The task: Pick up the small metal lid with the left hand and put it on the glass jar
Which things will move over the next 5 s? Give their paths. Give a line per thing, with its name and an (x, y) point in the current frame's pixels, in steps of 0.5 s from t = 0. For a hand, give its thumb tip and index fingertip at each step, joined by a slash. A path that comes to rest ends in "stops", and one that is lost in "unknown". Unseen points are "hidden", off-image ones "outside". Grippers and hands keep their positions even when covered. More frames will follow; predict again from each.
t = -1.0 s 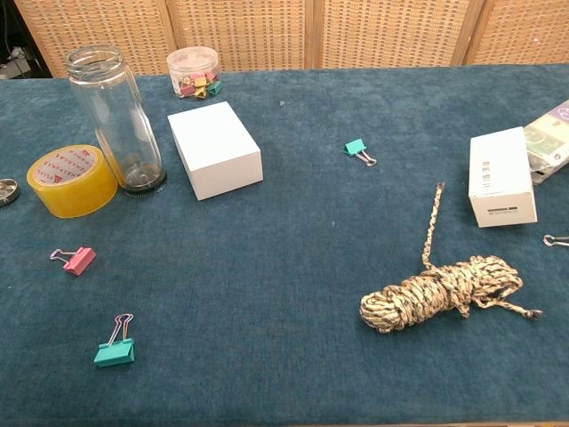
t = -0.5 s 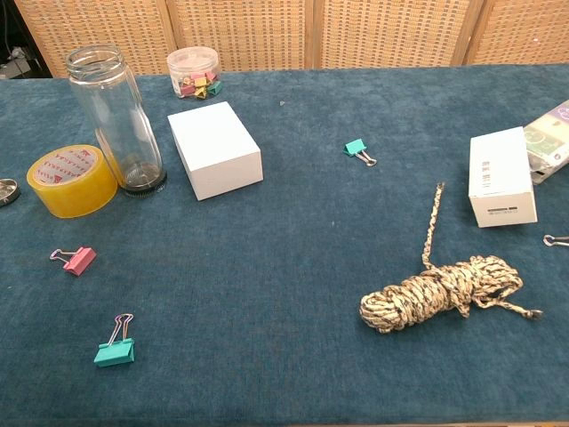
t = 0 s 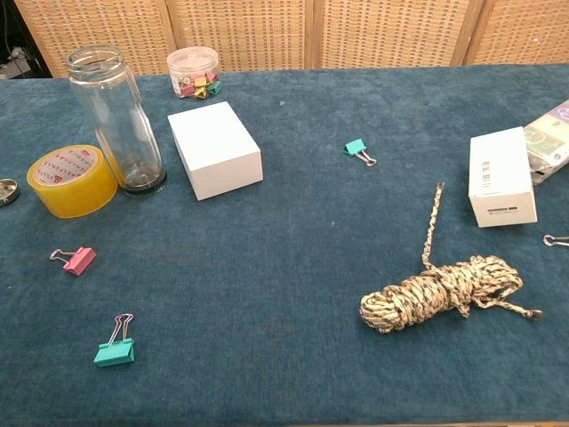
small metal lid: (4, 192) (4, 192) (4, 192) (4, 192) (3, 192) (2, 190) (1, 177) (4, 116) (21, 17) (75, 29) (86, 47)
black robot hand: outside outside outside outside outside outside outside outside outside (60, 13)/(60, 7) (74, 32)/(73, 26)

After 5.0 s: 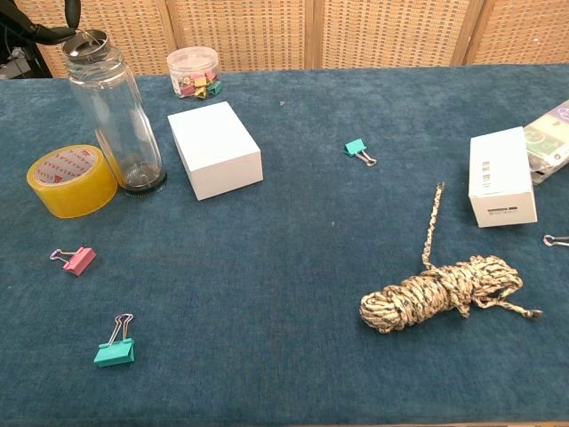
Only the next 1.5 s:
small metal lid: (86, 47) (90, 53) (94, 64) (96, 68)
black robot hand: (74, 32)/(73, 26) (77, 38)/(76, 33) (72, 32)/(92, 13) outside

